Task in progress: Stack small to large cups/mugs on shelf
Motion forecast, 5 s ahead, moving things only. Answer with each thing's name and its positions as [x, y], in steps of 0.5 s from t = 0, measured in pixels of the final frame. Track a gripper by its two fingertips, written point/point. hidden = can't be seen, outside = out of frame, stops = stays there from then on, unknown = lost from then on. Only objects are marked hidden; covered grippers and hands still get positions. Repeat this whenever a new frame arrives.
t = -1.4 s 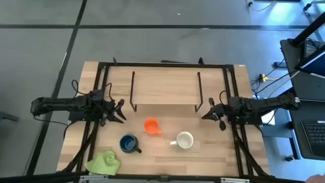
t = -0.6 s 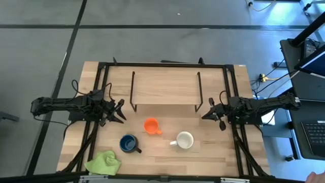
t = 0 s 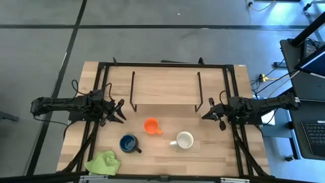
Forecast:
robot's right gripper: [202, 119]/[201, 118] [201, 118]/[201, 117] [215, 86]/[215, 85] [220, 94]/[220, 93] [195, 110]/[194, 105] [189, 128]/[191, 122] [184, 132]/[186, 125] [170, 142]/[171, 136] [174, 134]/[176, 128] [185, 151]/[191, 149] [185, 153]/[192, 153]

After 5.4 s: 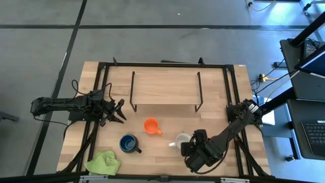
white mug: [183, 141] [183, 141] [183, 141] hidden hidden [177, 142] [175, 136] hidden hidden hidden hidden
robot's right gripper: [193, 147]/[200, 147] [190, 141]/[197, 141] [189, 141]/[195, 140] [190, 138]/[191, 138] [189, 136]/[190, 135] [181, 135]/[182, 134] [179, 127]/[180, 126] [178, 126]/[181, 121] [170, 125]/[174, 119] [170, 132]/[176, 129] [181, 138]/[189, 137]

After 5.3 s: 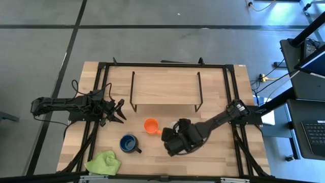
white mug: [178, 131] hidden hidden hidden hidden hidden [181, 126] [183, 120] [184, 105] [187, 91] [189, 88]
robot's right gripper: [173, 136]/[180, 137] [179, 135]/[186, 137] [181, 135]/[188, 136] [184, 134]/[188, 135] [185, 133]/[186, 134] [185, 132]/[186, 132] [189, 127]/[190, 127] [190, 116]/[191, 116] [192, 101]/[193, 101] [194, 86]/[195, 86] [196, 81]/[197, 81]

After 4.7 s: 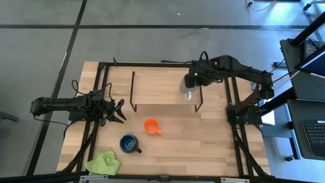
robot's right gripper: [196, 83]/[197, 83] [197, 86]/[198, 86] [197, 85]/[198, 85] [197, 85]/[198, 85] [196, 87]/[198, 87] [197, 89]/[198, 88] [195, 86]/[199, 85] [190, 71]/[194, 70] [153, 111]/[155, 108] [144, 156]/[146, 154] [162, 149]/[165, 147]

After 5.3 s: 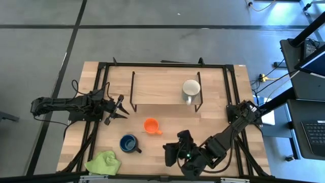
robot's left gripper: [129, 115]/[127, 118] [126, 118]/[123, 120] [112, 111]/[108, 113] [114, 110]/[110, 110] [105, 118]/[101, 118] [114, 116]/[113, 118] [111, 113]/[110, 116] [116, 133]/[115, 136] [124, 140]/[124, 144] [128, 135]/[127, 138] [129, 135]/[128, 138]
robot's right gripper: [163, 147]/[166, 145] [169, 156]/[172, 155] [163, 153]/[167, 152] [163, 155]/[167, 154] [162, 152]/[166, 151] [164, 151]/[167, 150] [165, 150]/[169, 148] stops

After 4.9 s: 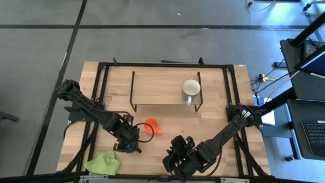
dark blue mug: [129, 144] [129, 144] [129, 144] [128, 145] [126, 146] [126, 147] [127, 149] [142, 133] [156, 111] [163, 91] [161, 88]
robot's left gripper: [129, 135]/[128, 139] [128, 135]/[128, 138] [130, 134]/[129, 137] [130, 135]/[129, 138] [129, 136]/[129, 136] [128, 136]/[128, 137] [131, 137]/[130, 138] [146, 113]/[146, 113] [160, 102]/[160, 102] [166, 82]/[166, 82] [165, 79]/[165, 80]
robot's right gripper: [167, 151]/[170, 148] [167, 151]/[170, 148] [167, 151]/[170, 148] [167, 151]/[170, 148] [167, 151]/[170, 148] [167, 151]/[170, 148] [168, 150]/[172, 147] [165, 150]/[168, 147] [177, 144]/[180, 141] [181, 129]/[183, 127] [176, 119]/[179, 119]

